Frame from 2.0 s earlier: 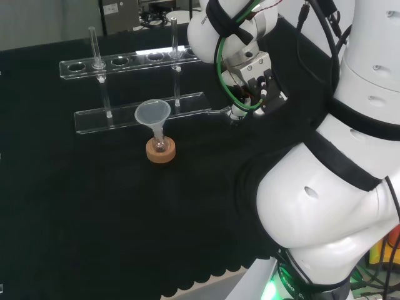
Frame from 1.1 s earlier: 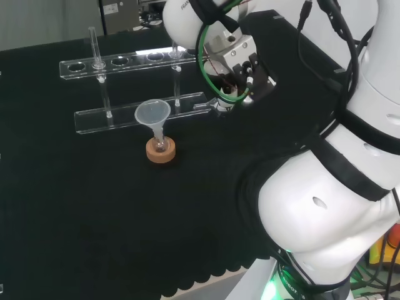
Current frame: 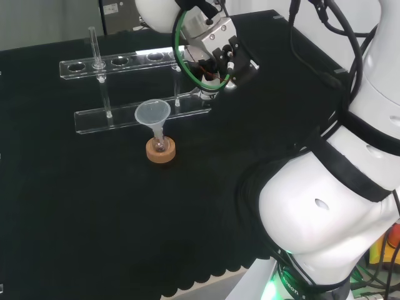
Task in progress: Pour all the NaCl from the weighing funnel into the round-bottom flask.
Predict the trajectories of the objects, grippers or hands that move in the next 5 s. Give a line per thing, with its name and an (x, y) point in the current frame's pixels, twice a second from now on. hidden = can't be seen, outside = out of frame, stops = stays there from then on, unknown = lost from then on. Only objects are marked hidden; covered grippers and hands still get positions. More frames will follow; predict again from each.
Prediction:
clear glass weighing funnel: (199, 93) (189, 96) (182, 98) (179, 98) (179, 97) (184, 94) (173, 99) (172, 99) (171, 99) stops
robot's hand: (207, 100) (197, 102) (191, 104) (191, 103) (188, 101) (196, 97) (189, 102) (186, 101) (186, 101) stops

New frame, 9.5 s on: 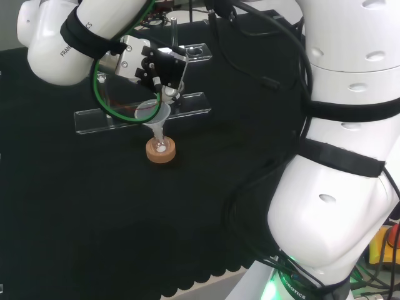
robot's hand: (179, 94) (178, 94) (177, 94) (179, 92) (179, 90) (179, 89) (176, 90) (176, 89) (175, 88) stops

